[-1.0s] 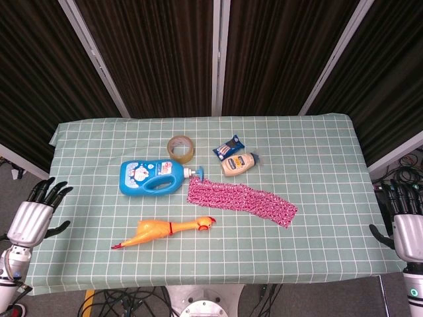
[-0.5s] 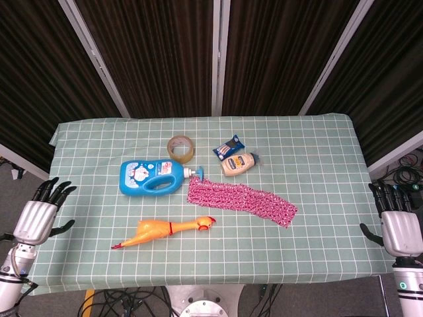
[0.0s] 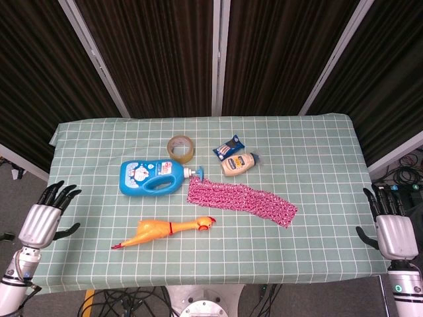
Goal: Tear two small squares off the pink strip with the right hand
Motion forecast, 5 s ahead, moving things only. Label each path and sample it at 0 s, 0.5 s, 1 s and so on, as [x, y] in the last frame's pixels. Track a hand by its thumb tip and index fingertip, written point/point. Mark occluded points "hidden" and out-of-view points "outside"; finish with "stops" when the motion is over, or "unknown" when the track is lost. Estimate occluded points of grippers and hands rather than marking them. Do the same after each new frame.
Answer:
pink patterned card: [286, 214] [286, 214] [286, 214] [286, 214] [286, 214] [286, 215] [286, 220] [282, 230] [274, 238] [270, 242] [270, 242]
left robot hand: [79, 224]/[81, 191] [78, 226]/[80, 192] [78, 227]/[80, 193] [74, 227]/[76, 193] [72, 227]/[74, 193] [72, 227]/[74, 193] [72, 227]/[74, 193] [72, 227]/[74, 192] [70, 226]/[72, 192] stops
right robot hand: [357, 227]/[364, 188] [364, 219]/[362, 188] [341, 233]/[328, 200] [316, 237]/[302, 212] [302, 233]/[291, 209] [301, 235]/[290, 212] [300, 241]/[288, 219] [297, 250]/[284, 228] [289, 256]/[277, 236] [283, 253]/[271, 236] [295, 233]/[284, 212]

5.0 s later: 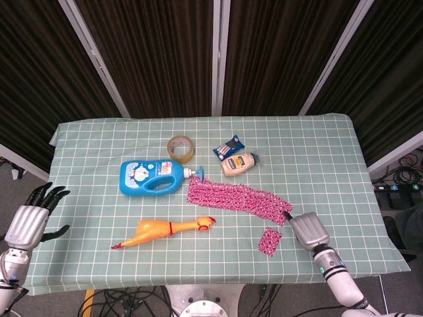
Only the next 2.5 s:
pink patterned card: [281, 212] [281, 212] [282, 212] [291, 216] [302, 226] [306, 230]
right robot hand: [295, 233]/[284, 212] [293, 228]/[283, 207] [295, 228]/[286, 209] [305, 234]/[297, 215] [317, 243]/[309, 225] [321, 244]/[311, 223]

